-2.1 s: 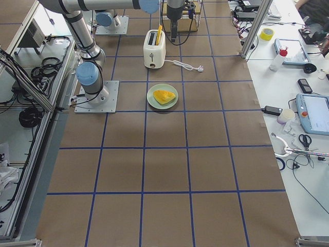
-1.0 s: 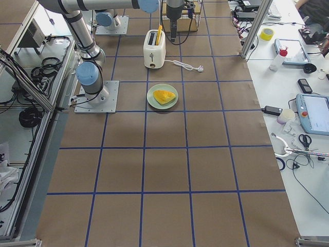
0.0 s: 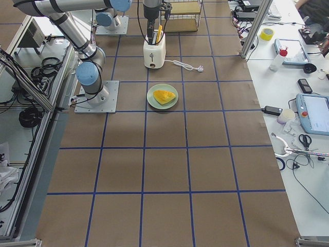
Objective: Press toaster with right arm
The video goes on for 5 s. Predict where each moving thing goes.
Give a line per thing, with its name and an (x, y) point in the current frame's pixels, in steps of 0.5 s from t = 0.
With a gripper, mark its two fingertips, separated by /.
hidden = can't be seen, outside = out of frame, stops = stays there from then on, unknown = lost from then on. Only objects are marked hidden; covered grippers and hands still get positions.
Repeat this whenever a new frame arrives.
robot's right gripper: (152, 32)/(150, 41) (150, 39)/(149, 45) (152, 47)/(152, 47) (152, 51)/(152, 51) (152, 52)/(152, 52) (152, 52)/(152, 52) (152, 54)/(152, 54) (152, 53)/(152, 53) (152, 54)/(152, 54) (150, 57)/(150, 57) (150, 59)/(150, 59)

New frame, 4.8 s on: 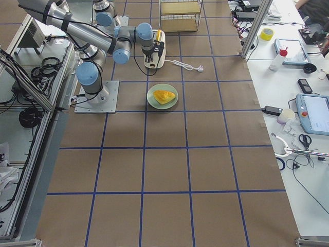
robot's right gripper: (150, 58)/(150, 58) (151, 59)/(151, 59) (152, 62)/(152, 62) (155, 64)/(155, 64) (158, 59)/(158, 59) (160, 51)/(160, 51) (161, 47)/(161, 48) (168, 38)/(168, 45) (180, 32)/(182, 42) (182, 34)/(186, 44) (181, 36)/(184, 46)

